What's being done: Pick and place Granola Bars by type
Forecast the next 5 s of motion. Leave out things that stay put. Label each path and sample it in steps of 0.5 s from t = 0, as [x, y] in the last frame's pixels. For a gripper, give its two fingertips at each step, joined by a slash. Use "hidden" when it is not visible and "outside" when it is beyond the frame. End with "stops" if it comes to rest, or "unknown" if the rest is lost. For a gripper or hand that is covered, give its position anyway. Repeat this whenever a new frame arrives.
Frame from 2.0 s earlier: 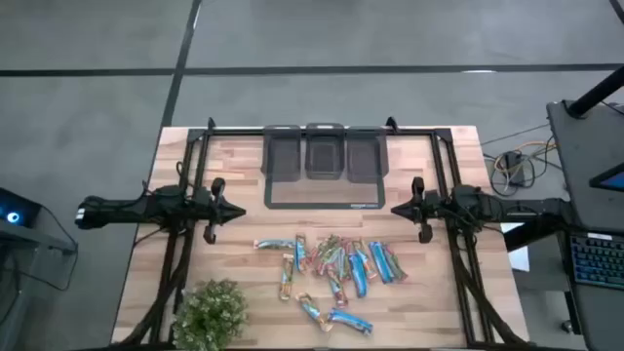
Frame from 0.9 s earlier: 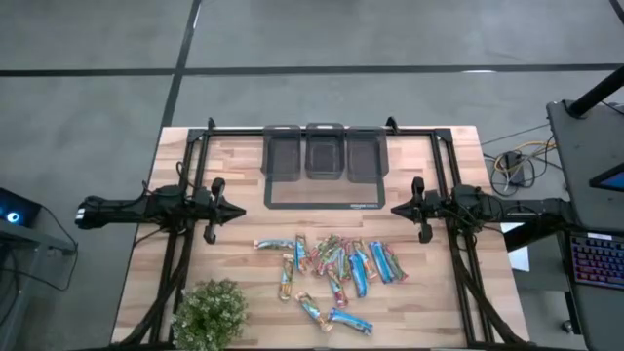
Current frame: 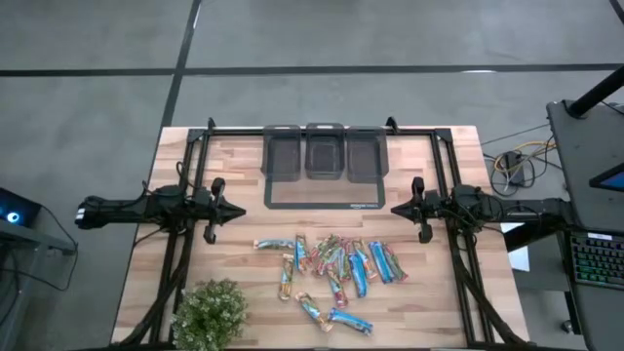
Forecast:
robot's left gripper: [247, 215]/[247, 215] [247, 215]/[247, 215] [247, 215]/[247, 215] [247, 215]/[247, 215] [247, 215]/[247, 215] [243, 207]/[243, 207] [236, 196]/[236, 197] [232, 187]/[232, 187] [250, 184]/[250, 184] [262, 192]/[262, 192] [264, 196]/[264, 196]
robot's right gripper: [390, 211]/[390, 211] [390, 211]/[390, 211] [390, 211]/[390, 211] [390, 211]/[390, 211] [390, 210]/[390, 210] [394, 204]/[394, 204] [400, 198]/[400, 198] [414, 185]/[414, 185] [394, 175]/[394, 175] [373, 187]/[373, 187] [372, 204]/[372, 204]

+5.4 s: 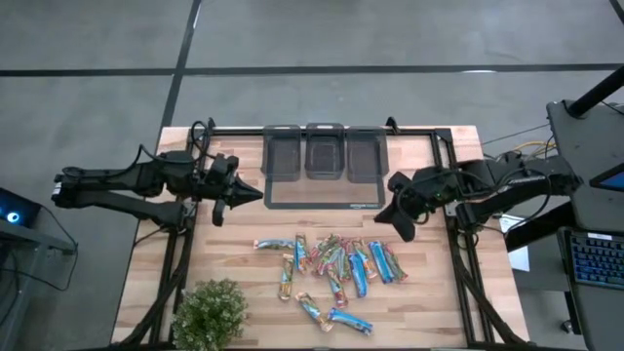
robot's right gripper: [375, 222]/[375, 222] [383, 236]/[383, 236] [383, 240]/[383, 240] [383, 254]/[383, 254] [385, 257]/[385, 257] [390, 254]/[390, 254] [395, 256]/[396, 255] [392, 256]/[400, 250] [390, 257]/[399, 250] stops

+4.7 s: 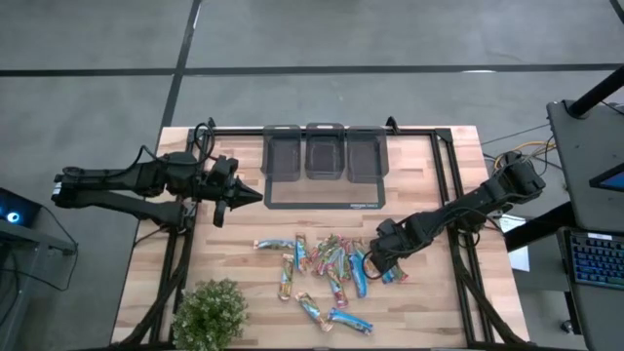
wrapped granola bar: [394, 262] [394, 262] [394, 262] [394, 262] [394, 262] [397, 262] [395, 263] [385, 258] [375, 253] [361, 241] [349, 221]
robot's right gripper: [387, 259]/[397, 252] [385, 261]/[394, 254] [386, 260]/[395, 254] [385, 261]/[395, 255] [389, 261]/[394, 257] [390, 260]/[393, 258] [389, 261]/[392, 259] [382, 261]/[384, 260] [368, 257]/[370, 255] [352, 242]/[354, 240] [339, 217]/[341, 215]

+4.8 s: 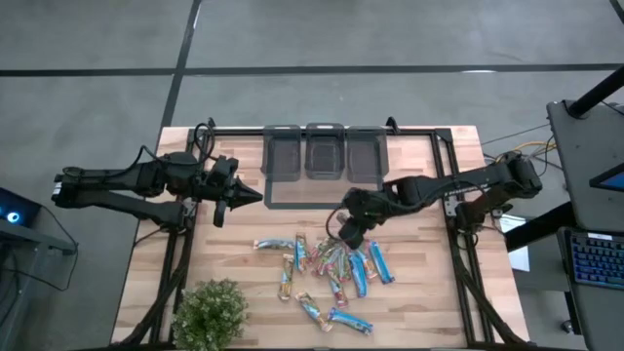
wrapped granola bar: [352, 232] [344, 204] [334, 175] [328, 160] [317, 149] [299, 143] [285, 141] [282, 144] stops
robot's right gripper: [343, 228]/[345, 226] [335, 200]/[337, 198] [327, 174]/[329, 173] [322, 154]/[324, 153] [311, 144]/[313, 143] [290, 139]/[292, 138] [278, 137]/[280, 136] [275, 141]/[277, 141] [281, 140]/[283, 140] stops

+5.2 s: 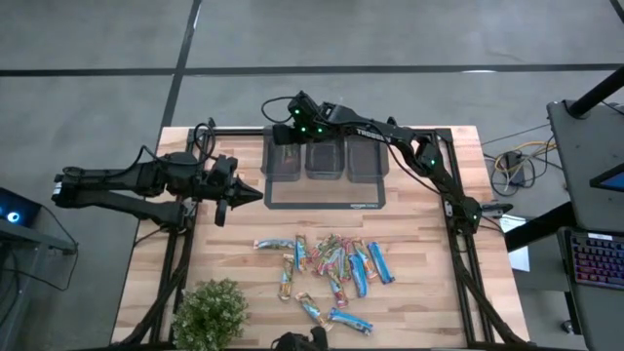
robot's right gripper: [282, 141]/[288, 141] [280, 141]/[290, 141] [279, 145]/[287, 144] [280, 146]/[283, 145] [284, 148]/[284, 148] [285, 134]/[285, 134] [298, 135]/[298, 135] [305, 153]/[305, 153] [334, 178]/[334, 178] [370, 193]/[370, 193] [386, 202]/[386, 202]

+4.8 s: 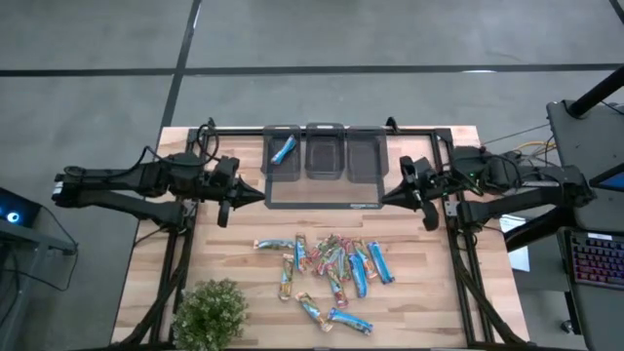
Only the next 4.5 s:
robot's left gripper: [266, 197]/[266, 197] [279, 195]/[279, 196] [287, 187]/[287, 193] [293, 188]/[293, 199] [288, 190]/[288, 203] [288, 197]/[288, 209] [286, 208]/[287, 220] [280, 221]/[280, 234] [280, 230]/[280, 242] [279, 228]/[279, 240]

